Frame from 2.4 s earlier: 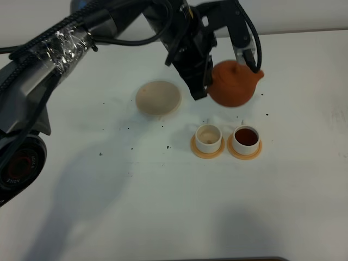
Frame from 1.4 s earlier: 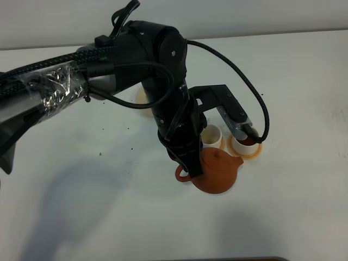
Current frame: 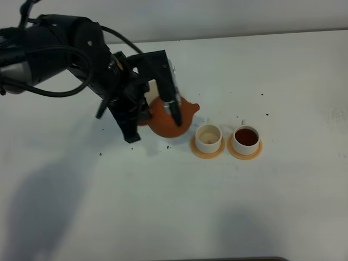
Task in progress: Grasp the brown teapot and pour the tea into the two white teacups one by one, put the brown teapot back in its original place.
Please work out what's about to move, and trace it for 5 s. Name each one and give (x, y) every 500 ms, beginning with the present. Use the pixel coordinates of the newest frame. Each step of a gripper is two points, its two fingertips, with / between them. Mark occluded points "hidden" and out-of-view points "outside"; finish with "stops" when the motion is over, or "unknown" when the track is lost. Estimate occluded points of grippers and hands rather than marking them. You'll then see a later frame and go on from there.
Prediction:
brown teapot: (169, 116) (171, 106) (174, 101) (184, 107) (187, 106) (190, 104) (195, 101) (193, 98) (194, 97) (195, 97) (199, 98)
black robot gripper: (142, 121)/(142, 114) (146, 103)/(148, 97) (151, 93)/(154, 88) (163, 97)/(167, 92) (168, 94)/(172, 89) (173, 89)/(177, 85) (178, 85)/(183, 82) (177, 83)/(182, 79) (179, 82)/(183, 78) (181, 81)/(185, 77) (185, 80)/(190, 77)

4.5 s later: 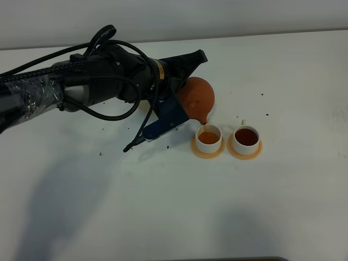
brown teapot: (195, 97) (198, 98) (202, 98) (200, 98) (199, 98) (200, 98) (202, 98) (203, 97) (204, 96) (202, 97) (191, 96)
black robot gripper: (181, 81)/(185, 77) (185, 80)/(190, 77) (190, 80)/(195, 77) (188, 80)/(193, 77) (188, 80)/(192, 77) (189, 80)/(194, 77) (191, 79)/(196, 76) (193, 79)/(198, 76) (193, 78)/(198, 75) (191, 79)/(195, 76) (175, 81)/(179, 77)

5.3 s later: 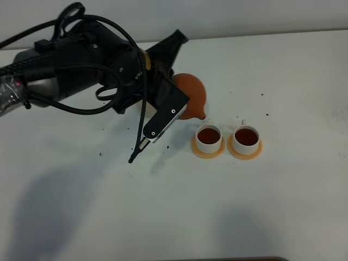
brown teapot: (184, 96) (169, 117) (161, 127) (155, 103) (149, 78) (146, 69) (153, 80) (155, 90) (155, 92) stops
black robot gripper: (165, 82)/(169, 77) (144, 113)/(146, 108) (135, 129)/(135, 123) (134, 114)/(132, 109) (132, 99)/(128, 95) (135, 94)/(129, 91) (146, 103)/(140, 101) (148, 110)/(142, 109) (149, 111)/(141, 109) (150, 110)/(134, 105) (132, 120)/(113, 115)

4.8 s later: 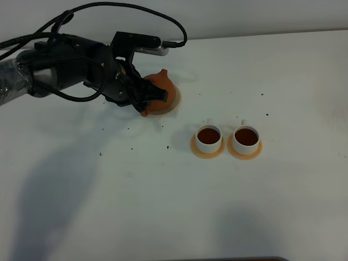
black robot gripper: (146, 108)/(129, 102) (101, 148)/(78, 141) (50, 214)/(25, 207) (24, 260)/(0, 256) outside outside outside outside outside outside outside

